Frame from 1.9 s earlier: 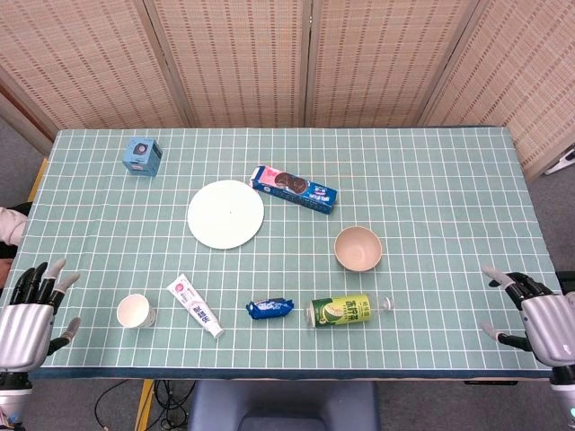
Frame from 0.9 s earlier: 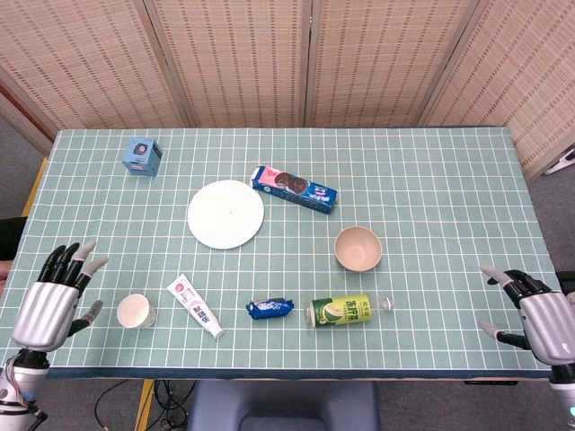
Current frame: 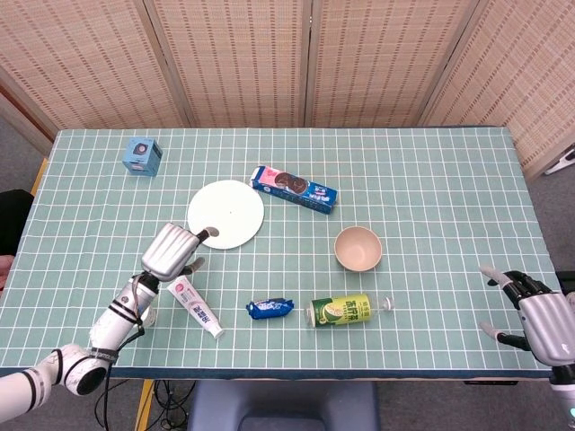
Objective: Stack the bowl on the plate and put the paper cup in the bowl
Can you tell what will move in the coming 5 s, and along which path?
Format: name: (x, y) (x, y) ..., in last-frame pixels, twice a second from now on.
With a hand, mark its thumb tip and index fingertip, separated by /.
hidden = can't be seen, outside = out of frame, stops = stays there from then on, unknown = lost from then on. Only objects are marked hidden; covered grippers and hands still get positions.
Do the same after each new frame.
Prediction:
white plate: (226, 214) (226, 214) (226, 214) (226, 214) (226, 213) (226, 211) (228, 209) (231, 213) (243, 232) (263, 255) (269, 257)
left robot hand: (202, 260)/(217, 233) (211, 254)/(219, 237) (214, 252)/(220, 238) (217, 250)/(223, 238) (219, 249)/(225, 237) (221, 247)/(226, 236) (225, 243)/(229, 236) (227, 244)/(230, 239) (233, 261)/(236, 256) (251, 286)/(255, 281) (251, 297)/(267, 273)

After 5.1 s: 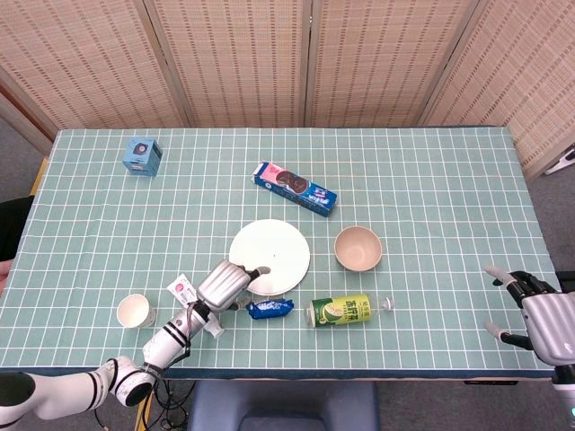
pink bowl: (358, 249) (358, 249) (358, 249) (358, 249) (358, 249) (358, 249) (356, 247) (359, 241) (316, 239) (270, 252) (272, 252)
left robot hand: (250, 299)/(269, 270) (219, 289)/(239, 246) (135, 268)/(139, 223) (86, 291)/(82, 246) (76, 303)/(69, 257) (72, 308)/(64, 261) (70, 309)/(62, 262) (72, 309)/(63, 262) (71, 309)/(62, 262) (66, 312)/(57, 266) (67, 313)/(58, 266)
right robot hand: (486, 322)/(486, 268) (479, 319)/(478, 263) (467, 312)/(457, 258) (455, 300)/(442, 250) (420, 286)/(406, 249) (387, 276)/(374, 249) (370, 268)/(364, 256) (368, 265)/(366, 258) (329, 262)/(326, 255) (284, 273)/(275, 262) (289, 271)/(274, 254)

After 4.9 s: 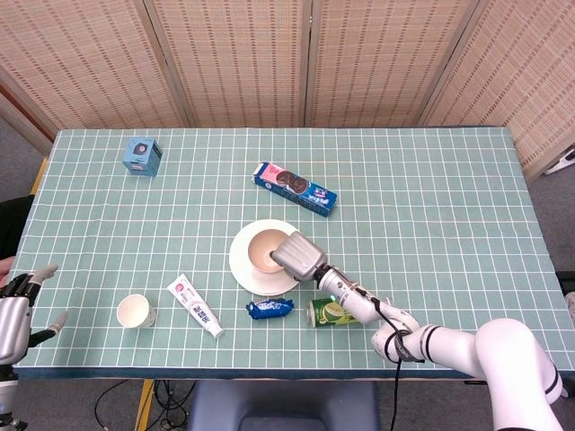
white paper cup: (136, 312) (136, 312) (136, 312) (136, 312) (136, 312) (136, 312) (136, 312) (136, 311) (136, 310) (146, 297) (184, 272)
left robot hand: (66, 313)/(57, 267) (71, 312)/(63, 265) (82, 308)/(78, 261) (109, 316)/(117, 262) (127, 324)/(143, 268) (130, 332)/(150, 277) (138, 331)/(157, 282) (142, 328)/(158, 288) (143, 325)/(155, 295) (153, 312)/(162, 287) (188, 287)/(200, 262)
right robot hand: (286, 272)/(275, 260) (305, 267)/(270, 229) (388, 260)/(368, 214) (447, 267)/(438, 216) (468, 273)/(463, 220) (472, 275)/(468, 222) (478, 279)/(473, 225) (484, 284)/(482, 232) (486, 286)/(486, 233) stops

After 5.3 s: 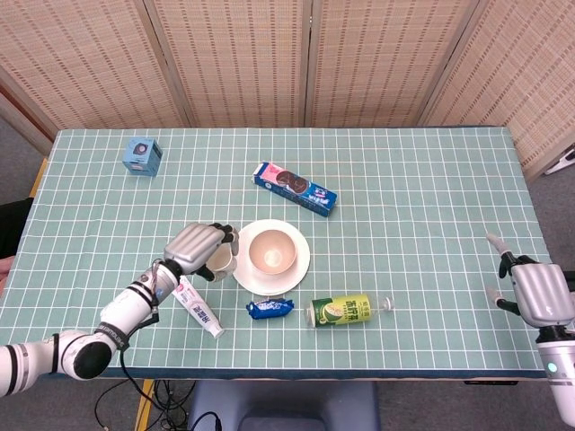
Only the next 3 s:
white paper cup: (219, 260) (257, 251) (261, 245) (264, 247) (271, 249) stops
left robot hand: (222, 276)/(235, 251) (262, 267)/(273, 242) (268, 260)/(278, 235) (271, 262)/(280, 235) (277, 265)/(288, 234) (269, 261)/(283, 219) (233, 248)/(243, 203)
right robot hand: (489, 289)/(488, 235) (491, 292)/(491, 237) (494, 292)/(493, 238) (495, 293)/(496, 239) (500, 293)/(502, 240) stops

